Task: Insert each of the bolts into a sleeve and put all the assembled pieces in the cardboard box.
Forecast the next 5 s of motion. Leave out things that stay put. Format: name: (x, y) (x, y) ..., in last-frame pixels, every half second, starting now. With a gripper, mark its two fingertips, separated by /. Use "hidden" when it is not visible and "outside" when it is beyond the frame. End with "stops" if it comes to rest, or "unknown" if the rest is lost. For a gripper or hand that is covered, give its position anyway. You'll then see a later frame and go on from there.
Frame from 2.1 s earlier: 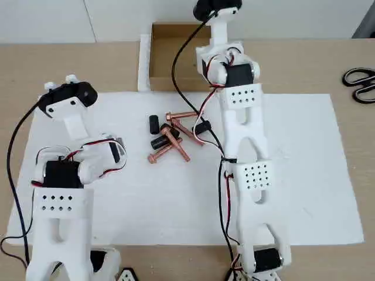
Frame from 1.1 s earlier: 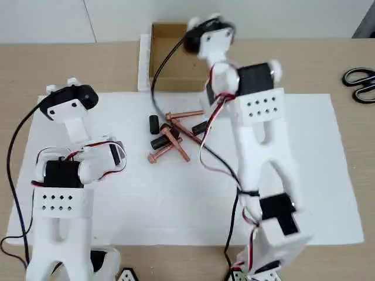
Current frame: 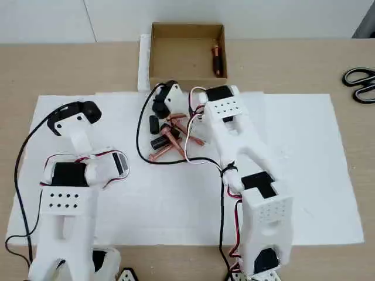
right gripper: (203, 140)/(213, 126) (200, 140)/(210, 126) (199, 139)/(209, 125) (198, 140)/(210, 126) (200, 142)/(211, 126) (203, 145)/(213, 128) (200, 144)/(211, 128) (196, 144)/(208, 128) (197, 143)/(209, 127) (200, 141)/(212, 127) (204, 140)/(215, 126)

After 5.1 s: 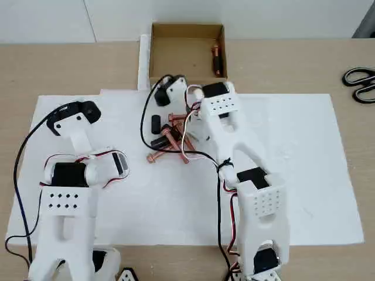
black sleeve: hidden (216, 131) (217, 132) (216, 134) (214, 133) (215, 133) (210, 135) (220, 136) (222, 141) (220, 148) (219, 150)
right gripper: (204, 139)/(216, 126) (208, 136)/(220, 128) (210, 134)/(222, 129) (209, 135)/(221, 130) (208, 135)/(219, 130) (209, 135)/(220, 130) (204, 136)/(215, 132) (214, 136)/(225, 132) (216, 141)/(228, 138) (214, 148)/(225, 145) (213, 150)/(224, 147)

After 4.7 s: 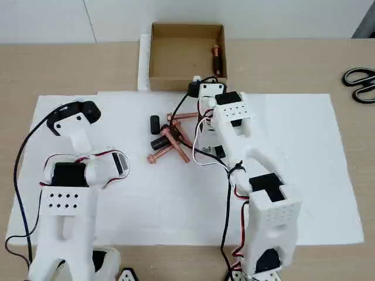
black sleeve: (219, 150) (220, 150) (222, 149) (222, 146) (226, 139) (238, 138) (246, 137) stops
copper bolt: (175, 145) (175, 145) (175, 145) (175, 145) (175, 145) (175, 145) (175, 145) (173, 146) (173, 146) (173, 147) (168, 149)
left gripper: (110, 160)/(115, 157) (110, 160)/(115, 157) (110, 158)/(115, 156) (118, 147)/(123, 145) (148, 128)/(156, 127) (153, 133)/(163, 131) (160, 137)/(172, 134) (163, 139)/(172, 134) (164, 139)/(172, 135) (164, 140)/(171, 136) (160, 141)/(167, 138)
right gripper: (213, 150)/(224, 147) (214, 150)/(225, 147) (216, 149)/(227, 146) (216, 146)/(228, 144) (220, 139)/(232, 137) (232, 137)/(244, 135) (240, 136)/(252, 135) stops

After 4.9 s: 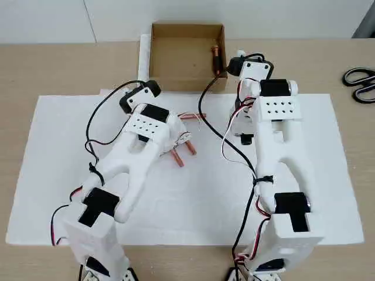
copper bolt: (172, 149) (154, 152) (136, 156) (118, 159) (123, 159) (125, 159) (126, 158) (129, 158) (130, 151) (129, 140) (128, 129)
left gripper: (163, 140)/(171, 137) (148, 143)/(155, 141) (132, 146)/(139, 145) (116, 148)/(124, 149) (121, 147)/(128, 148) (122, 147)/(130, 148) (124, 147)/(132, 148) (127, 146)/(135, 147) (127, 139)/(135, 140) (126, 128)/(133, 129) (124, 117)/(132, 118)
right gripper: (240, 136)/(252, 135) (239, 136)/(252, 135) (239, 136)/(251, 135) (238, 136)/(251, 135) (237, 136)/(250, 135) (237, 136)/(249, 135) (237, 136)/(249, 135) (237, 136)/(249, 135) (236, 140)/(248, 139) (234, 148)/(245, 145) (232, 155)/(242, 151)

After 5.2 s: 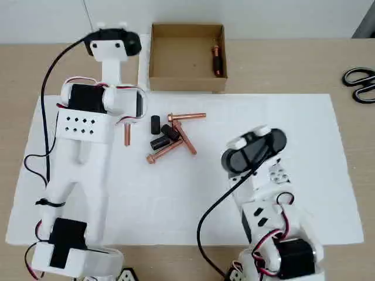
copper bolt: (127, 125) hidden (200, 85) (175, 102) (185, 111) (198, 119) (209, 125) (212, 129) (211, 134) (209, 140) hidden
left gripper: (123, 113)/(131, 113) (155, 98)/(163, 98) (195, 84)/(205, 85) (169, 102)/(179, 104) (180, 111)/(190, 113) (193, 118)/(203, 121) (204, 124)/(214, 128) (207, 128)/(217, 131) (206, 133)/(216, 136) (204, 139)/(214, 142) (206, 138)/(229, 143)
right gripper: (231, 158)/(241, 154) (230, 161)/(241, 158) (230, 159)/(241, 156) (219, 161)/(230, 157) (210, 164)/(221, 159) stops

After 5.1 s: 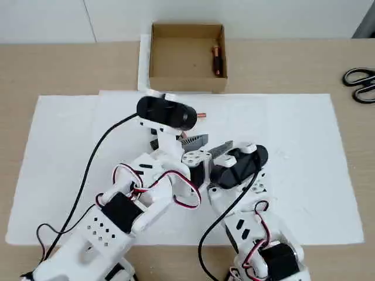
copper bolt: hidden hidden (257, 133) (267, 80) (219, 51) hidden hidden hidden hidden hidden hidden
left gripper: (207, 138)/(231, 143) (153, 140)/(172, 141) (108, 143)/(121, 141) (96, 153)/(103, 150) (96, 153)/(103, 150) (96, 156)/(103, 153) stops
right gripper: (209, 165)/(220, 160) (228, 160)/(240, 156) (246, 145)/(258, 142) (258, 90)/(270, 88) (214, 61)/(226, 59) (209, 61)/(220, 58) (203, 60)/(214, 57) (201, 58)/(215, 54) (200, 55)/(215, 52) (201, 54)/(217, 51) (203, 56)/(219, 52)

